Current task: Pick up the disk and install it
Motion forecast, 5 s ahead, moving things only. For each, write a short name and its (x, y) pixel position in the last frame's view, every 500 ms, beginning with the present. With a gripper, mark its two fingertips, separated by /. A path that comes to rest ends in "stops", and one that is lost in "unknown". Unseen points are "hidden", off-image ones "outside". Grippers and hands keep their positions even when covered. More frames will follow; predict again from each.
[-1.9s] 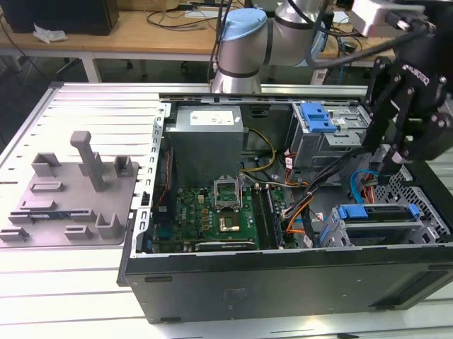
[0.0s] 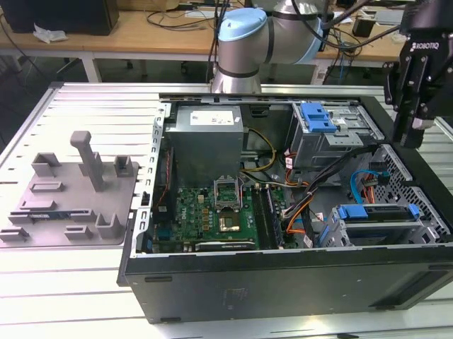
gripper: (402, 144)/(412, 149) (395, 132)/(404, 135) (388, 130)/(404, 135) (387, 129)/(402, 134) (385, 128)/(400, 133) (385, 130)/(398, 135) (385, 131)/(398, 136) (390, 132)/(403, 137) (388, 136)/(399, 141) (382, 141)/(392, 146) (380, 145)/(389, 150)

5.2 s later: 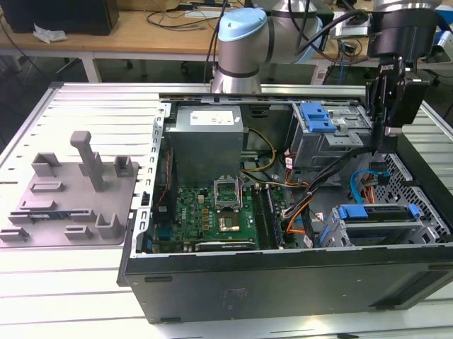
gripper: (379, 146)/(387, 151) (378, 149)/(387, 154) (376, 151)/(385, 156) (374, 153)/(383, 158) (375, 156)/(382, 160) (376, 158)/(384, 161) (376, 160)/(383, 164) stops

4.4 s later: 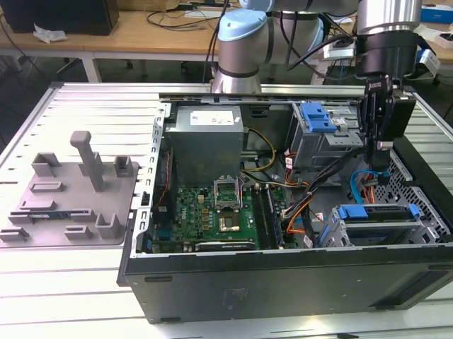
black SATA power connector: (377, 167) (377, 167) (377, 167) (377, 167) (377, 167) (377, 167) (378, 167) (381, 168) (385, 171) (388, 176) (389, 179)
gripper: (375, 162)/(381, 165) (375, 163)/(381, 166) (376, 163)/(383, 166) (377, 164)/(384, 167) (378, 165)/(382, 167) (379, 166)/(381, 167) (379, 166)/(381, 167) (383, 167)/(385, 168) (388, 170)/(391, 171) (392, 177)/(394, 178) (399, 178)/(402, 179)

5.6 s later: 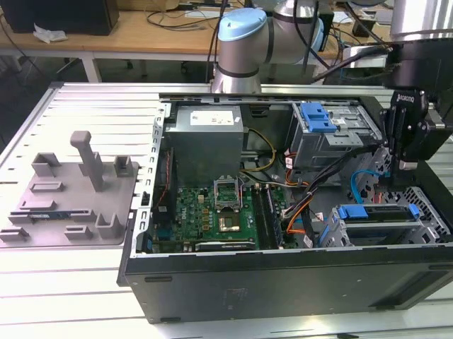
black SATA power connector: (389, 182) (389, 182) (389, 182) (388, 182) (388, 183) (388, 183) (388, 183) (388, 183) (393, 188) (399, 194) (399, 194)
gripper: (399, 181)/(402, 183) (397, 181)/(399, 183) (394, 179)/(396, 181) (394, 179)/(395, 182) (394, 181)/(396, 184) (395, 183)/(397, 186) (393, 183)/(395, 186) (393, 183)/(395, 187) (397, 183)/(399, 187) (403, 191)/(406, 194) (405, 192)/(407, 196)

